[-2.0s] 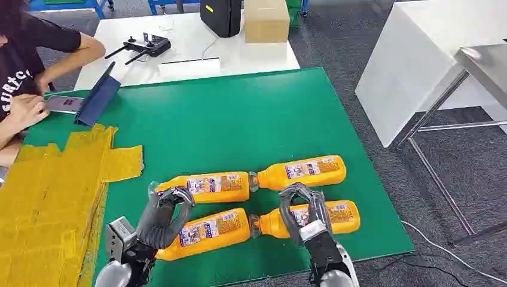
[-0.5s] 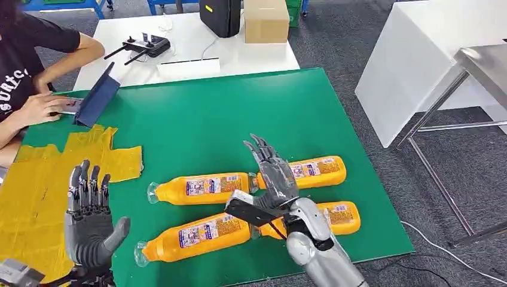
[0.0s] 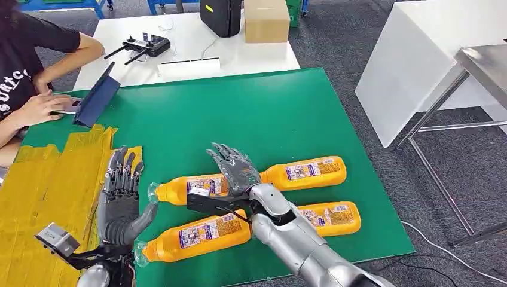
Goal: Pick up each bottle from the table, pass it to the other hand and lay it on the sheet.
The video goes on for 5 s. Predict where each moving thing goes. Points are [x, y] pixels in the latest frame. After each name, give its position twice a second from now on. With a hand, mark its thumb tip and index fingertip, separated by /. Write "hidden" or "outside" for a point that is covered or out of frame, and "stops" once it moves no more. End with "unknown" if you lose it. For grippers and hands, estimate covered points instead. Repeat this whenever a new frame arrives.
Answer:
orange detergent bottle: [202, 189] [202, 189] [202, 189] [202, 189] [203, 188] [206, 185] [210, 172] [212, 146] [217, 146] [199, 158] [189, 165]
left robot hand: [154, 204]/[142, 163] [162, 200]/[150, 160] [141, 187]/[126, 153] [111, 176]/[89, 149] [94, 174]/[63, 154] [84, 175]/[47, 157] [90, 179]/[52, 159] [122, 188]/[94, 160] [150, 192]/[137, 160] [153, 189]/[148, 157] [161, 193]/[156, 160]
right robot hand: [217, 196]/[208, 151] [216, 198]/[207, 160] [221, 199]/[216, 166] [227, 200]/[225, 168] [231, 199]/[226, 169] [236, 198]/[228, 167] [240, 192]/[233, 157] [235, 181]/[244, 140] [231, 184]/[249, 144] [221, 193]/[234, 151] [216, 198]/[224, 155]
human hand on the left: [51, 91]/[78, 100] [48, 93]/[69, 97] [46, 95]/[60, 101] [44, 95]/[54, 106] outside outside [19, 142]/[22, 147] outside outside outside outside
human hand on the right: [40, 87]/[46, 94] [40, 87]/[46, 94] [40, 87]/[46, 94] [35, 94]/[41, 101] [23, 111]/[29, 120] [13, 125]/[20, 133] [7, 131]/[18, 137] [9, 128]/[20, 134] [11, 126]/[22, 133] [10, 125]/[21, 131] [5, 114]/[13, 121]

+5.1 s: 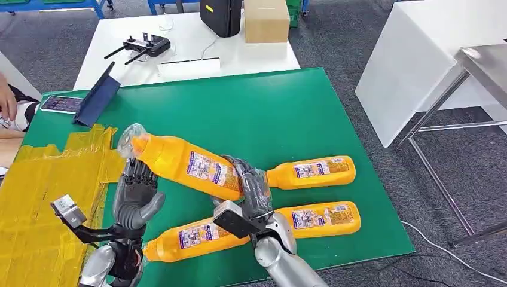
orange detergent bottle: [187, 166] [174, 172] [151, 180] [127, 187] [110, 181] [83, 170] [112, 168] [107, 176] [93, 182] [87, 181] [91, 184]
left robot hand: [162, 194]/[157, 160] [166, 193]/[162, 143] [166, 196]/[166, 150] [165, 198]/[170, 157] [154, 186]/[147, 153] [130, 163]/[105, 138] [116, 171]/[118, 144] [108, 185]/[113, 157] [99, 194]/[98, 163] [102, 190]/[90, 157] [111, 190]/[96, 154]
right robot hand: [215, 199]/[223, 156] [208, 203]/[211, 160] [194, 206]/[192, 161] [179, 209]/[173, 163] [178, 212]/[178, 160] [184, 220]/[198, 158] [227, 209]/[232, 147] [227, 207]/[241, 143] [218, 207]/[240, 143] [216, 207]/[236, 145] [219, 207]/[239, 147]
human hand on the right: [4, 111]/[11, 119] [46, 86]/[63, 87] outside outside outside outside outside outside outside outside outside

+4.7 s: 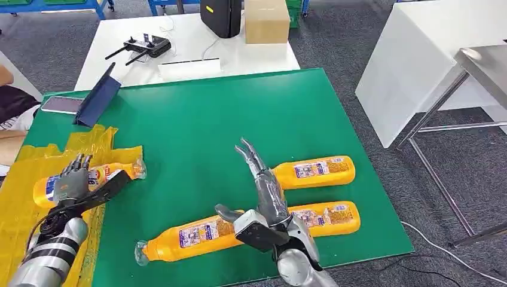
orange detergent bottle: [198, 237] [198, 237] [198, 237] [198, 237] [198, 237] [197, 230] [196, 222] [198, 219] [198, 219] [193, 202] [228, 169]
left robot hand: [107, 189]/[91, 155] [114, 192]/[99, 153] [118, 198]/[100, 152] [122, 199]/[100, 155] [126, 191]/[101, 153] [129, 193]/[102, 156] [131, 198]/[105, 161] [132, 198]/[107, 161] [132, 198]/[107, 161] [130, 206]/[113, 162] [138, 212]/[125, 170]
right robot hand: [216, 207]/[235, 147] [221, 206]/[241, 148] [218, 216]/[227, 158] [206, 240]/[194, 187] [202, 253]/[178, 208] [211, 243]/[190, 205] [221, 230]/[204, 199] [224, 228]/[208, 198] [225, 228]/[209, 197] [226, 219]/[208, 183] [255, 196]/[258, 155]

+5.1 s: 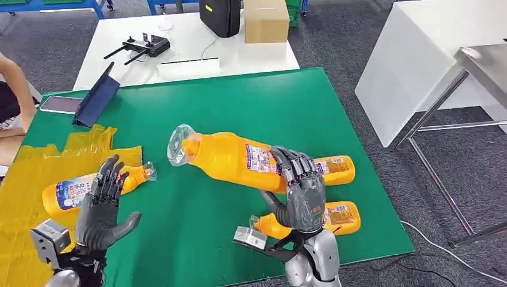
orange detergent bottle: [96, 187] [96, 187] [96, 187] [96, 187] [93, 189] [41, 135] [21, 114] stops
orange detergent bottle: [238, 162] [242, 160] [193, 178] [158, 210] [163, 202] [164, 199] [160, 192] [108, 186] [60, 183] [55, 175] [62, 167]
left robot hand: [140, 213]/[128, 172] [135, 247]/[155, 187] [148, 246]/[167, 190] [157, 235]/[174, 179] [175, 220]/[173, 170] [175, 212]/[172, 176] [172, 200]/[164, 171] [130, 193]/[122, 161] [88, 189]/[84, 156] [81, 183]/[81, 149] [93, 175]/[91, 142]
right robot hand: [262, 191]/[271, 149] [257, 188]/[273, 148] [208, 205]/[215, 166] [187, 231]/[181, 188] [189, 228]/[186, 187] [188, 225]/[186, 185] [187, 228]/[190, 180] [205, 213]/[225, 157] [221, 197]/[252, 138] [223, 192]/[255, 132] [222, 189]/[252, 130]
human hand on the left: outside [24, 128]/[25, 136] outside [13, 129]/[16, 136] [67, 169]/[70, 200] [45, 146]/[56, 161] [43, 111]/[62, 118] [46, 91]/[71, 96] [47, 92]/[73, 95] [48, 94]/[74, 98] [46, 95]/[74, 102]

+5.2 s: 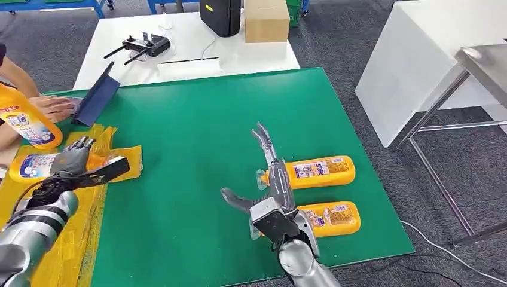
orange detergent bottle: [309, 173] [309, 173] [309, 173] [309, 172] [309, 172] [308, 171] [308, 168] [300, 159] [279, 144] [257, 140] [215, 152]
left robot hand: [107, 167]/[95, 140] [135, 154]/[109, 127] [118, 170]/[105, 127] [128, 182]/[121, 135] [137, 192]/[134, 141] [143, 192]/[141, 140] [148, 190]/[147, 141] [154, 197]/[155, 147] [167, 205]/[169, 155] [179, 201]/[184, 152] [188, 195]/[193, 143]
right robot hand: [222, 189]/[252, 131] [235, 187]/[255, 132] [263, 185]/[267, 139] [286, 185]/[290, 144] [305, 185]/[308, 148] [305, 184]/[303, 149] [308, 182]/[305, 153] [303, 175]/[300, 145] [280, 164]/[285, 133] [246, 161]/[270, 139] [207, 176]/[233, 149]

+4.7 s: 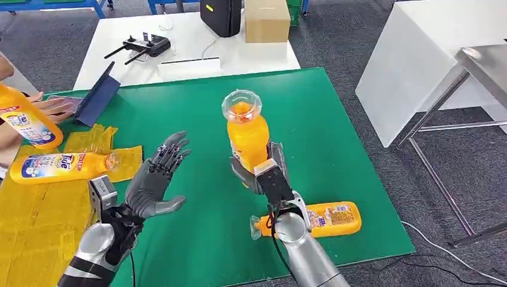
orange detergent bottle: [63, 167] [63, 167] [63, 167] [63, 167] [63, 167] [63, 167] [63, 167] [62, 167] [33, 164] [7, 160] [6, 148]
orange detergent bottle: [248, 139] [193, 161] [187, 165] [184, 166] [184, 167] [178, 168] [138, 154] [96, 147] [81, 159] [75, 173] [68, 189]
left robot hand: [185, 199]/[190, 151] [190, 192]/[195, 138] [193, 189]/[198, 145] [193, 187]/[199, 149] [193, 187]/[199, 150] [182, 184]/[188, 148] [148, 165]/[144, 129] [122, 160]/[114, 121] [113, 173]/[113, 135] [107, 182]/[112, 149] [99, 200]/[96, 166]
right robot hand: [232, 159]/[264, 142] [190, 186]/[212, 153] [191, 192]/[207, 156] [190, 195]/[203, 158] [188, 196]/[200, 154] [190, 197]/[209, 141] [223, 179]/[259, 125] [242, 169]/[286, 117] [244, 170]/[288, 115] [243, 173]/[286, 118] [228, 178]/[264, 120]
human hand on the left: [43, 93]/[68, 101] [43, 93]/[68, 101] [43, 93]/[68, 101] [43, 93]/[68, 101] [43, 93]/[68, 101] [49, 91]/[73, 96] [41, 93]/[62, 97] [32, 128]/[47, 145] [24, 144]/[26, 168] [14, 146]/[9, 169] [9, 154]/[19, 166]
human hand on the right: outside outside outside outside outside outside outside [2, 57]/[6, 62] [14, 63]/[21, 66] [26, 73]/[34, 75] [28, 89]/[36, 93]

